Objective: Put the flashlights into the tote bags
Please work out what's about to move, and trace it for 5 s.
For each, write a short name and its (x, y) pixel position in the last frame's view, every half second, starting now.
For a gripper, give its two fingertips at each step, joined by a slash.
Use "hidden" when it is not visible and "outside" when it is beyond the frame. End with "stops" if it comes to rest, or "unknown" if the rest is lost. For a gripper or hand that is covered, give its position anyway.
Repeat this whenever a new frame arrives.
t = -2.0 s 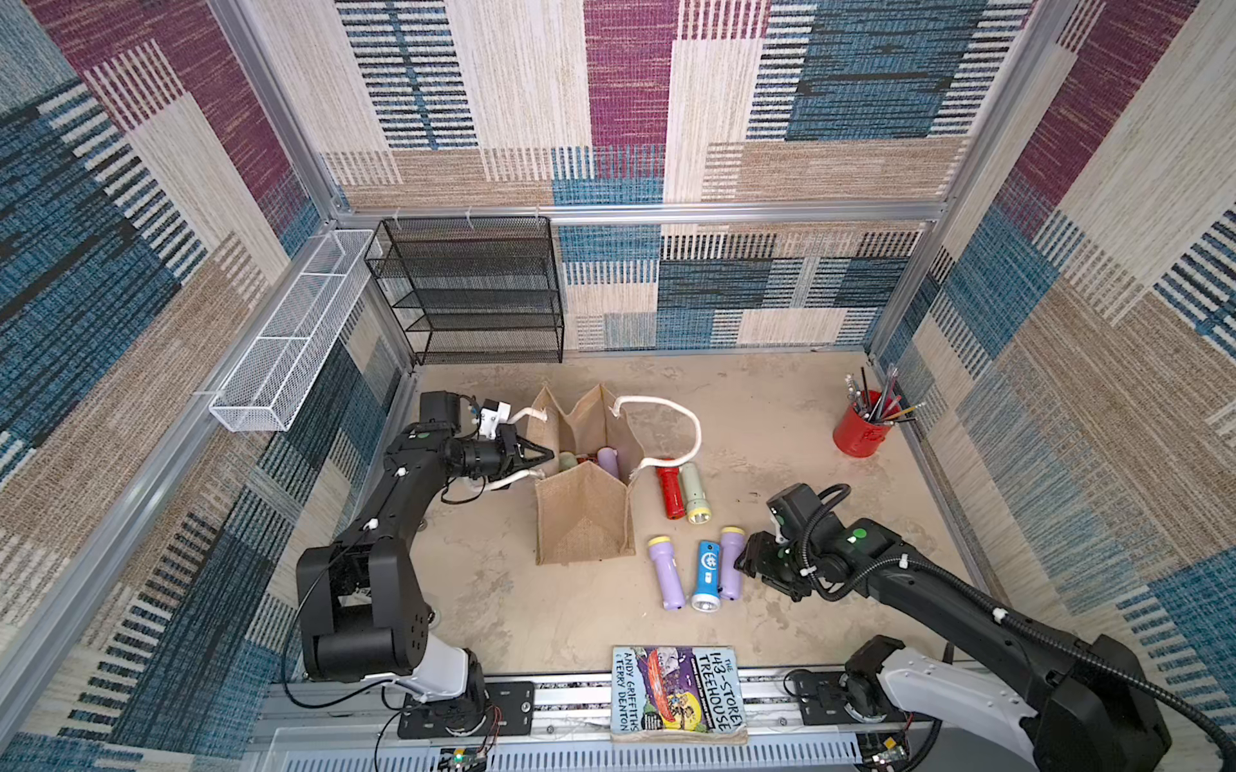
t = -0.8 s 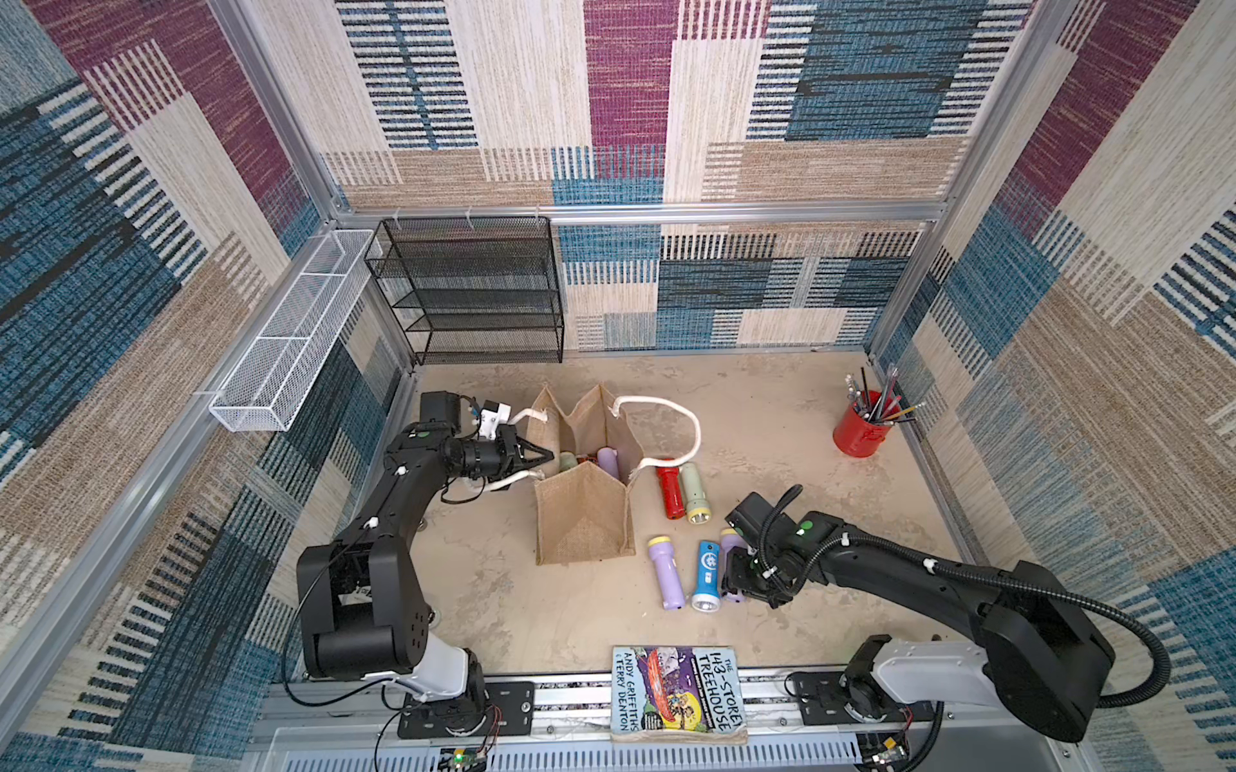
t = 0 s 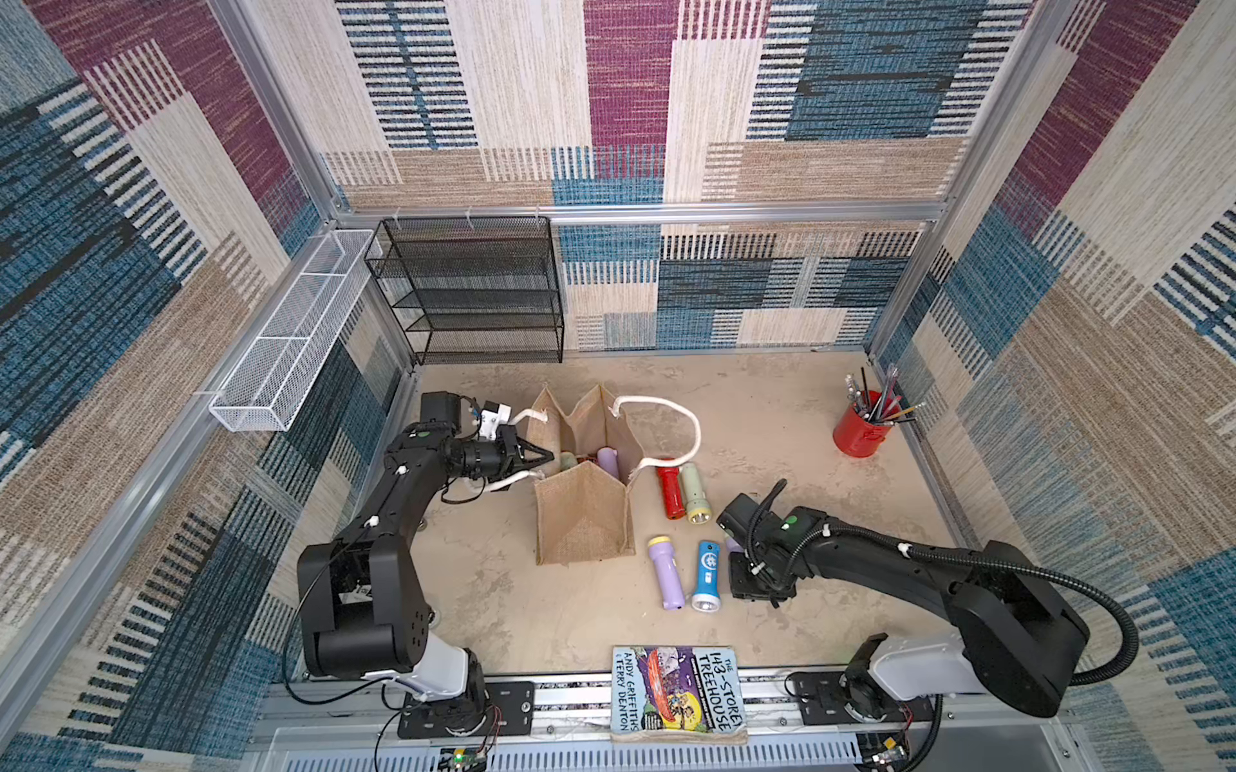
purple flashlight: (740, 562) (726, 523) (711, 415) (599, 380) (577, 428) (585, 455) (587, 459) (586, 468) stops
robot's right gripper: (737, 595)/(759, 597) (720, 550)/(741, 551) (698, 444)/(720, 444) (591, 409)/(609, 404) (574, 455)/(591, 448) (584, 485)/(599, 478) (587, 489)/(602, 481) (585, 494)/(601, 486) (588, 497)/(604, 489) (565, 474)/(586, 465) (552, 423)/(574, 413)

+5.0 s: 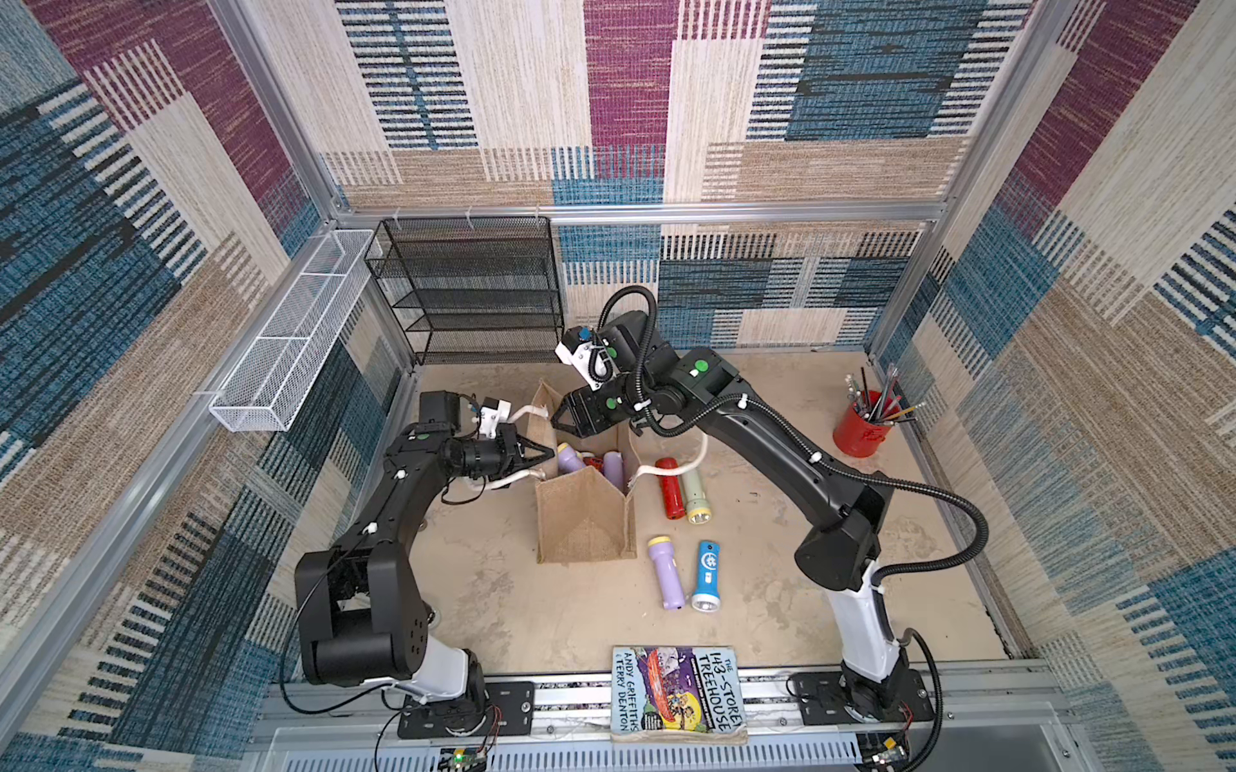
blue flashlight: (707, 575) (707, 575) (707, 575) (707, 575) (707, 575) (707, 575) (708, 575) (710, 576) (717, 577) (718, 567) (757, 525)
robot's right gripper: (552, 423)/(574, 413) (612, 421)/(637, 410) (718, 448)/(744, 455) (721, 530)/(744, 541) (724, 550)/(748, 561) (705, 556)/(734, 567) (696, 560)/(728, 568) (698, 562)/(728, 568) (704, 565)/(723, 568) (706, 553)/(725, 555) (744, 508)/(764, 511)

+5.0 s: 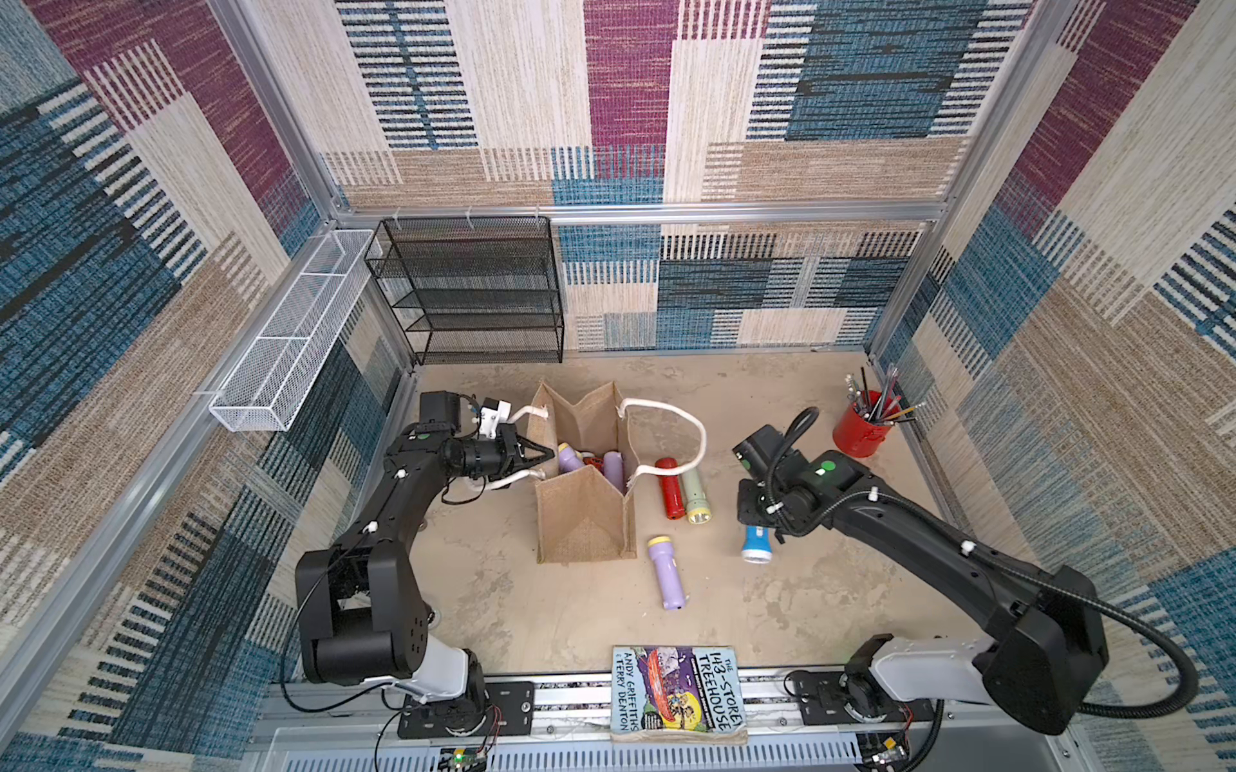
blue flashlight: (757, 525) (745, 409) (610, 374) (591, 427) (597, 450) hidden hidden (597, 473) stops
robot's right gripper: (744, 508)/(764, 511) (732, 388)/(752, 391) (593, 356)/(610, 354) (569, 414)/(584, 406) (575, 447)/(589, 438) (579, 463)/(594, 455) (574, 467)/(594, 459) (568, 428)/(597, 418) (621, 398)/(657, 387) (738, 441)/(775, 445) (720, 542)/(748, 544)

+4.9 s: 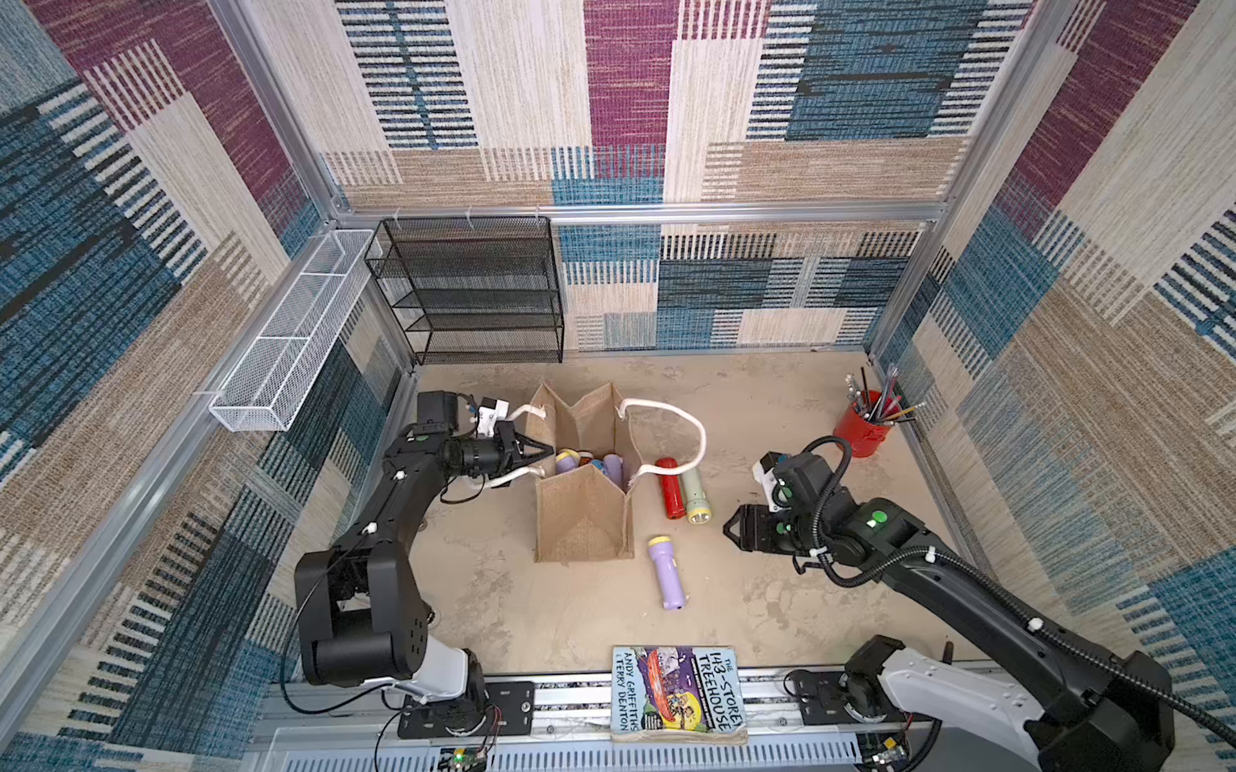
purple flashlight: (666, 571) (666, 571) (666, 571) (678, 574) (702, 580) (700, 494) (694, 394) (611, 398) (553, 427) (559, 464) (569, 478)
robot's right gripper: (723, 530)/(752, 533) (684, 577)/(712, 576) (661, 585)/(689, 582) (657, 591)/(679, 587) (692, 596)/(711, 592) (739, 539)/(759, 541) (687, 414)/(705, 414) (564, 405)/(578, 399) (547, 449)/(562, 442) (556, 490)/(570, 484) (560, 500)/(575, 495)

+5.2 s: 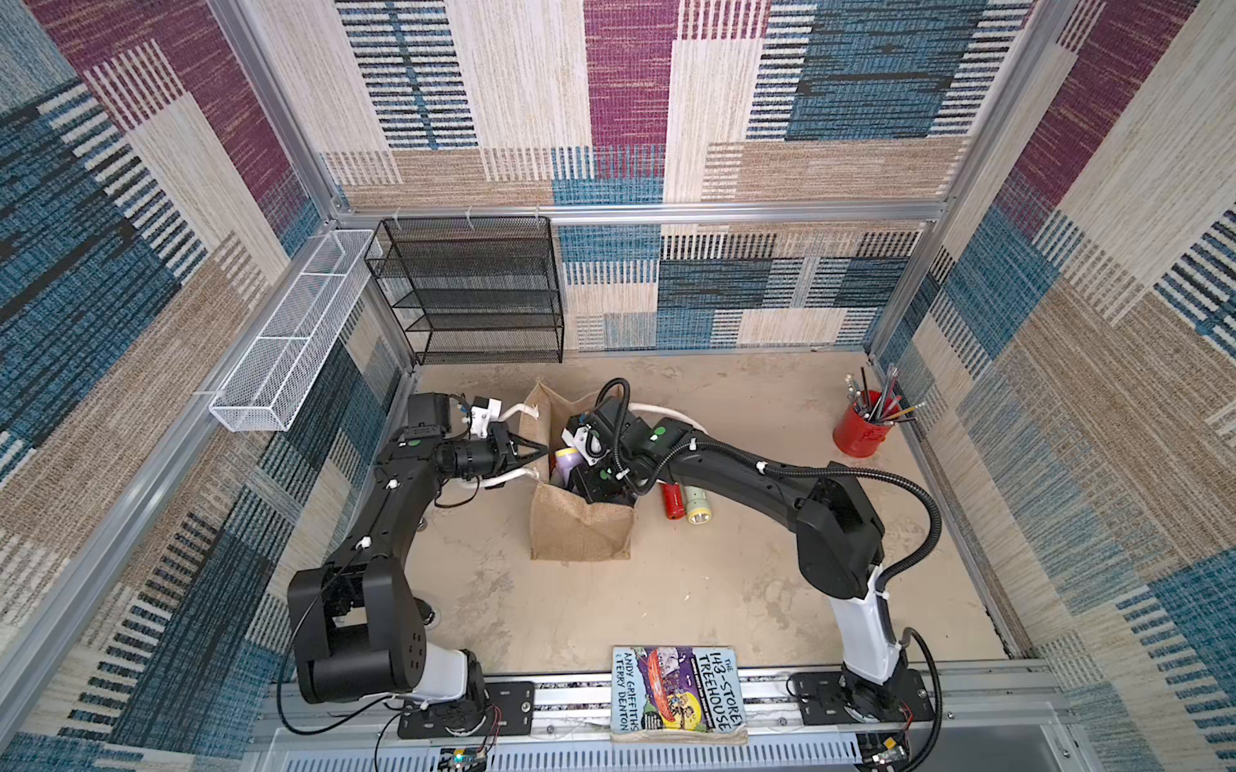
robot's right gripper: (567, 497)/(582, 492) (579, 491)/(594, 486) (576, 490)/(591, 485) (565, 497)/(589, 489) (549, 462)/(578, 450) (582, 425)/(614, 413) (673, 395)/(706, 390) (728, 439)/(760, 444) (714, 468)/(741, 472) (684, 484)/(710, 485) (672, 479)/(696, 476)

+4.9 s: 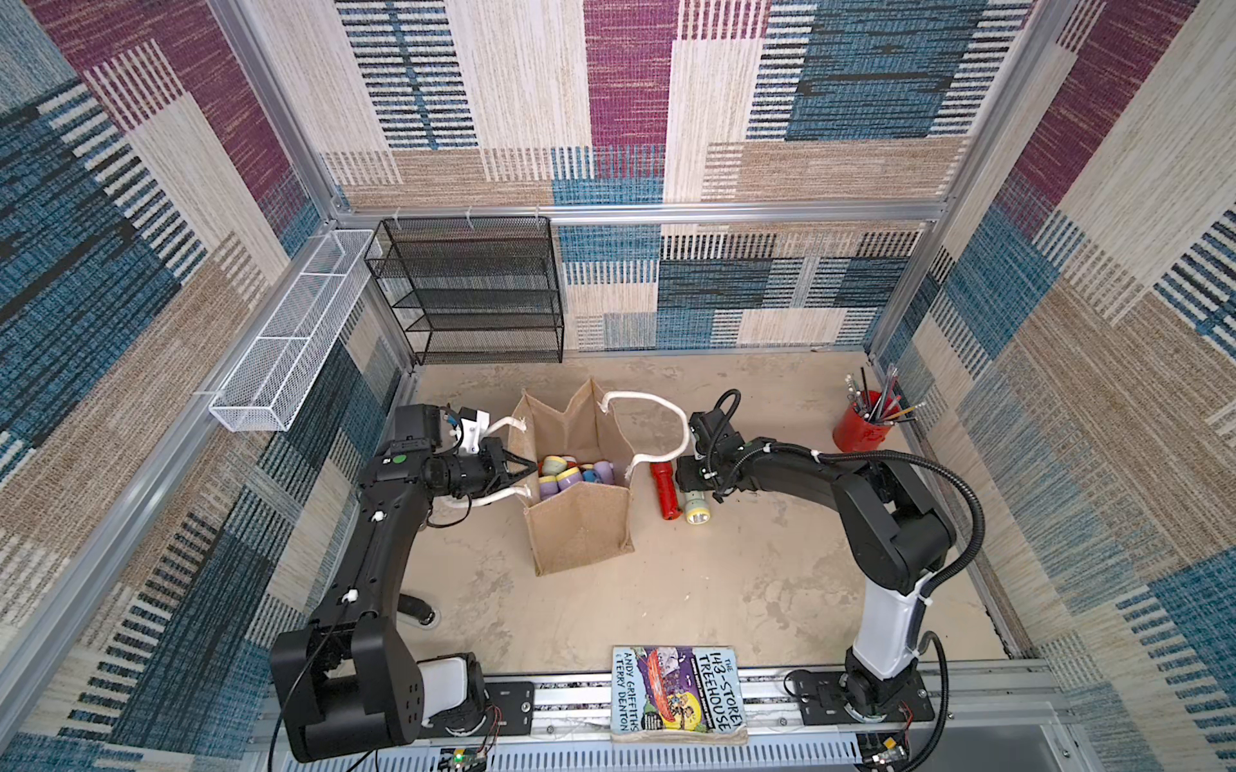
brown tote bag: (577, 479) (575, 486) (572, 506) (567, 512) (568, 513) (586, 494) (600, 479) stops
purple flashlight: (552, 481) (548, 490) (543, 513) (544, 518) (545, 521) hidden hidden (589, 479) (589, 482) (589, 482) hidden
blue flashlight: (589, 481) (587, 488) (581, 510) (573, 516) (568, 519) hidden hidden (628, 481) (628, 482) (628, 481) hidden
purple flashlight: (572, 484) (570, 492) (564, 513) (558, 520) (558, 517) (575, 491) (596, 473) (610, 481) (610, 482) (610, 482) hidden
pale green flashlight: (693, 494) (688, 492) (713, 511) (690, 455) (675, 404) (687, 362) (669, 373) (597, 435) (585, 452) (593, 471) (587, 476)
robot's left gripper: (535, 468)/(535, 467) (533, 476)/(533, 476) (529, 493)/(530, 492) (526, 492)/(527, 491) (529, 501)/(530, 500) (560, 458)/(560, 458) (568, 440)/(569, 440) (565, 472)/(566, 471) stops
robot's right gripper: (676, 480)/(701, 478) (675, 476)/(690, 474) (694, 491)/(712, 490) (673, 415)/(691, 414) (648, 383)/(665, 381) (684, 319)/(703, 317) (635, 369)/(651, 366) (564, 406)/(579, 402) (558, 436)/(572, 428) (571, 464)/(583, 455) (569, 477)/(583, 470)

